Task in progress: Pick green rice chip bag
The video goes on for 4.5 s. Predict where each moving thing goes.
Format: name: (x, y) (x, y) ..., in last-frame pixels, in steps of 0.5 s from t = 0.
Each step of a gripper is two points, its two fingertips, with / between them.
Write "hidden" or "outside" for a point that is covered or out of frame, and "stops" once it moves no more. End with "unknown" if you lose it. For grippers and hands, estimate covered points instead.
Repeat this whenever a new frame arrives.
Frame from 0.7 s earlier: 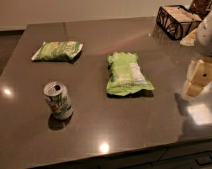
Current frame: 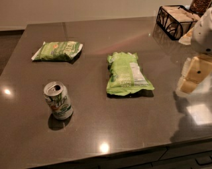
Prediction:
green rice chip bag: (128, 74) (128, 74) (128, 74) (128, 74) (128, 74) (128, 74) (128, 74) (127, 74) (128, 70) (128, 64)
robot gripper: (180, 95)/(180, 42) (155, 87)/(163, 44) (129, 80)/(146, 46) (118, 76)/(140, 50) (114, 75)/(140, 56) (109, 75)/(138, 61) (110, 75)/(135, 64) (113, 75)/(131, 66) (117, 71)/(129, 63) (119, 64)/(127, 58)

